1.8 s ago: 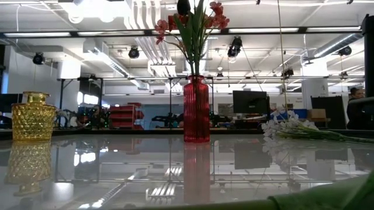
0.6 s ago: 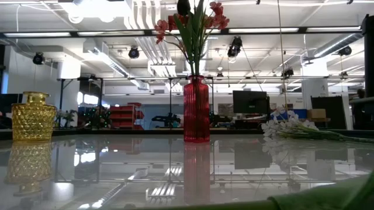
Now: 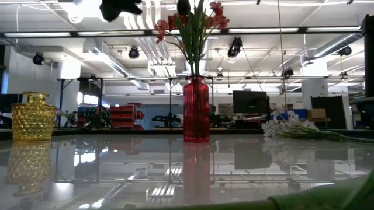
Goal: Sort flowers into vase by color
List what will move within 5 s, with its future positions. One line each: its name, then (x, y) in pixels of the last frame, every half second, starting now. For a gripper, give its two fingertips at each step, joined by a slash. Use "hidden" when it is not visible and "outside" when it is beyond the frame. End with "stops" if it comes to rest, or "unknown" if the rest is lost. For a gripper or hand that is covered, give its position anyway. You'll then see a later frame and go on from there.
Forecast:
red ribbed glass vase: (196, 109) (196, 109) (200, 109) (204, 109) (207, 109) (211, 109) (216, 109) stops
red flower bunch: (194, 47) (194, 47) (196, 47) (199, 46) (203, 46) (206, 45) (211, 45) stops
red flower bunch: hidden (222, 13) (214, 20) (212, 25) (210, 29) (211, 33) (215, 35) (217, 36) stops
white flower bunch: (302, 128) (302, 128) (302, 128) (302, 128) (302, 128) (302, 128) (302, 128) (302, 128) (302, 128) (302, 128) (291, 128)
robot's left gripper: (140, 13)/(139, 4) (152, 64)/(152, 59) (184, 88)/(187, 84) (187, 85)/(190, 81) (190, 80)/(193, 76) (190, 79)/(193, 76) (165, 81)/(165, 78) (158, 75)/(158, 71) (163, 77)/(163, 73) (170, 72)/(171, 67) (149, 42)/(148, 34)
robot's right gripper: outside outside (218, 2)/(219, 3) (214, 13)/(214, 14) (209, 36)/(209, 37) (205, 62)/(206, 63) (212, 42)/(216, 48) (244, 23)/(244, 36) (323, 75)/(331, 82) (314, 121)/(329, 123) (303, 139)/(312, 139)

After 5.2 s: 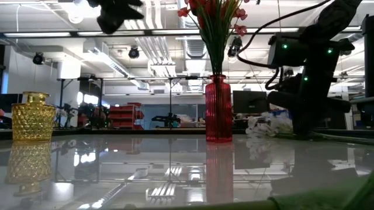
white flower bunch: (287, 128) (268, 68) hidden hidden hidden hidden hidden hidden hidden (56, 9) (63, 22)
robot's left gripper: (142, 17)/(141, 7) outside outside outside outside outside outside outside outside (61, 3)/(61, 3) (65, 34)/(65, 34)
robot's right gripper: (299, 133)/(302, 134) (269, 72)/(269, 72) outside outside outside outside outside outside outside outside outside

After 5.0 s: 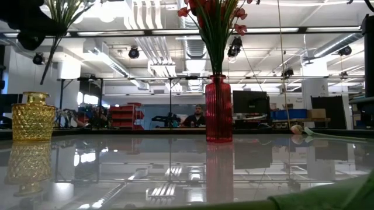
yellow textured glass vase: (33, 118) (33, 118) (33, 118) (33, 118) (45, 118) (58, 118) (71, 118) (71, 118) (64, 118) stops
white flower bunch: (63, 22) (60, 28) (64, 36) (67, 44) (75, 44) (77, 38) (79, 33) (67, 33) (84, 51) (90, 53) (92, 52)
robot's left gripper: (65, 34)/(65, 34) (57, 42)/(57, 42) (65, 49)/(65, 49) (62, 57)/(62, 57) (76, 54)/(76, 54) (92, 48)/(92, 48) (89, 47)/(89, 47) (74, 54)/(67, 39) (57, 54)/(47, 35) (13, 39)/(3, 11) (19, 50)/(19, 26)

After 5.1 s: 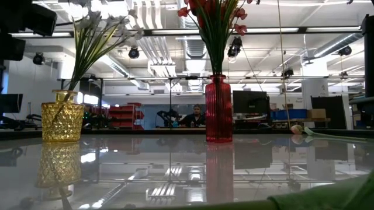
white flower bunch: hidden hidden hidden hidden hidden hidden hidden (56, 63) (54, 41) (54, 12) (61, 16)
robot's left gripper: (10, 56)/(12, 32) outside (10, 36)/(21, 18) outside outside outside outside outside outside outside outside

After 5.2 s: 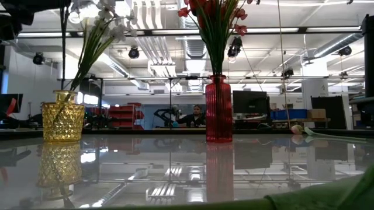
white flower bunch: (64, 17) (68, 30) (72, 50) (60, 50) (57, 45) (57, 49) (55, 47) (56, 47) (54, 47) stops
robot's left gripper: (70, 2)/(70, 2) (73, 24)/(73, 24) (73, 52)/(75, 49) (53, 40)/(50, 29) (50, 24)/(46, 7) (55, 41)/(51, 35) (45, 36)/(44, 34) (45, 13)/(40, 7) outside outside outside

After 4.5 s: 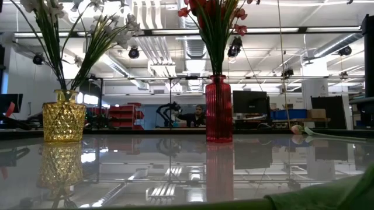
robot's left gripper: outside outside outside outside (189, 10)/outside (250, 158)/(268, 164) (258, 202)/outside (267, 160)/(267, 160) outside outside outside

